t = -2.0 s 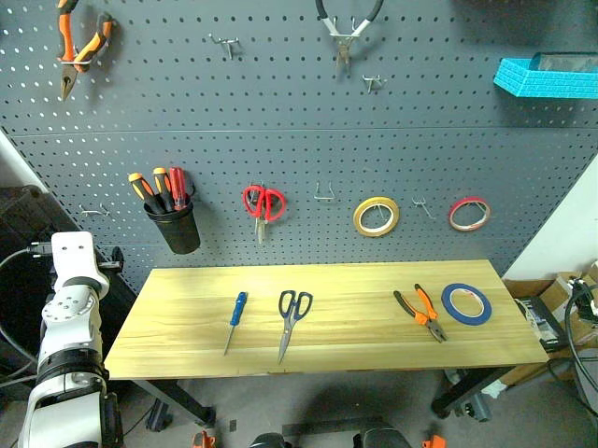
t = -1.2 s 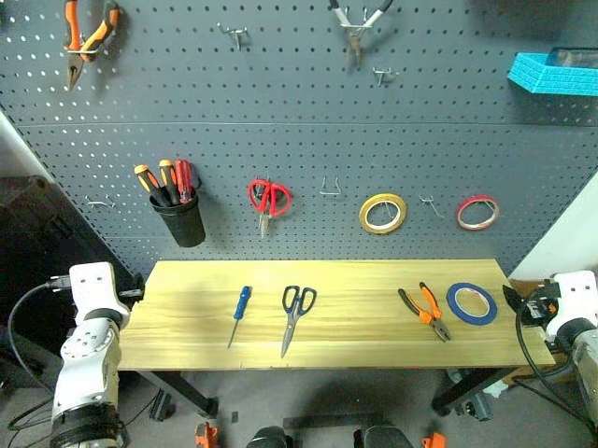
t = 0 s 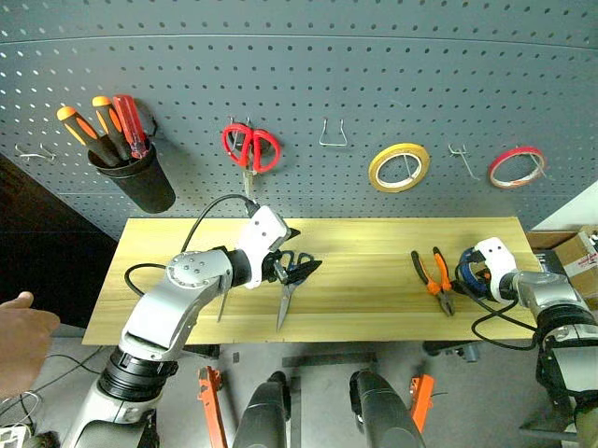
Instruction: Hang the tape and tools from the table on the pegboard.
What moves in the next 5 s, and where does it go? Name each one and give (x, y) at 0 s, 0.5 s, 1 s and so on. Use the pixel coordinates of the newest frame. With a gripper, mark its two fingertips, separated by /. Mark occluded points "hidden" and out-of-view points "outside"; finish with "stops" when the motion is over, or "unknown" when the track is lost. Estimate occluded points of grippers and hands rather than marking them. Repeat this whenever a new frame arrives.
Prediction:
blue tape roll: (483, 269) (480, 269) (506, 214) (479, 165) (459, 166) (451, 167) (449, 169) (445, 170) (441, 168) (449, 172) (454, 172)
orange and black pliers: (435, 281) (438, 283) (438, 282) (439, 282) (438, 282) (435, 279) (433, 278) (420, 256) (383, 201) (339, 97) (322, 93)
left gripper: (301, 232)/(322, 261) (317, 224)/(336, 258) (332, 210)/(350, 249) (331, 195)/(351, 235) (316, 207)/(332, 247) (299, 235)/(306, 275) (301, 239)/(309, 278) (289, 228)/(301, 265) (257, 202)/(279, 235) (239, 185)/(266, 213) (248, 178)/(276, 207)
right gripper: (485, 272)/(454, 284) (474, 276)/(464, 280) (490, 232)/(477, 237) (463, 196)/(444, 198) (455, 224)/(428, 230) (449, 265)/(420, 274) (442, 275)/(423, 280) (426, 262)/(414, 264) (390, 211)/(375, 213) (346, 119)/(331, 122) (329, 116)/(316, 119)

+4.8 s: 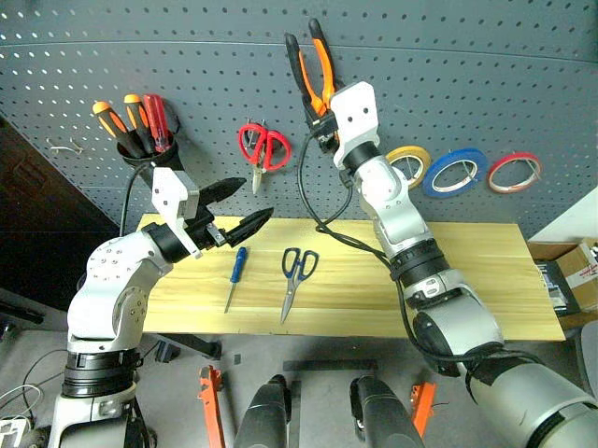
orange and black pliers: (317, 86) (330, 104) (335, 111) (339, 119) (342, 120) (343, 120) (345, 120) (350, 121) stops
blue-handled scissors: (296, 280) (294, 280) (294, 280) (293, 279) (294, 279) (286, 279) (271, 260) (274, 189) (270, 168) (266, 167) (267, 163)
left gripper: (247, 179)/(274, 208) (250, 176)/(278, 205) (261, 228)/(286, 247) (271, 280)/(294, 289) (282, 287)/(298, 293) (278, 287)/(289, 290) (261, 272)/(272, 275) (260, 208)/(274, 214) (257, 191)/(272, 197) (253, 197)/(277, 208) (222, 246)/(251, 254)
right gripper: (324, 111)/(311, 115) (335, 122)/(322, 126) (336, 177)/(318, 195) (336, 232)/(314, 264) (344, 244)/(320, 276) (355, 248)/(331, 283) (367, 258)/(349, 301) (374, 248)/(356, 291) (376, 239)/(357, 282) (371, 235)/(352, 279) (358, 240)/(332, 272)

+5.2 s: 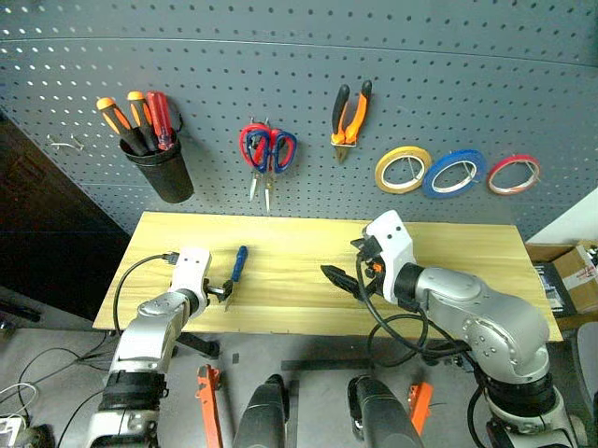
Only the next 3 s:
blue-handled scissors: (268, 163) (263, 161) (256, 162) (268, 161) (266, 161) (262, 161) (268, 163)
blue screwdriver: (236, 275) (235, 276) (233, 277) (201, 223) (115, 50) (133, 113) (169, 145)
left gripper: (203, 278)/(231, 283) (213, 273)/(234, 276) (225, 272)/(238, 273) (197, 213)/(211, 215) (101, 36)/(124, 38) (95, 78)/(130, 77) (132, 108)/(182, 110)
right gripper: (350, 243)/(320, 267) (339, 245)/(311, 276) (332, 245)/(306, 282) (317, 226)/(298, 277) (328, 201)/(310, 249) (326, 190)/(306, 238) (357, 198)/(334, 237)

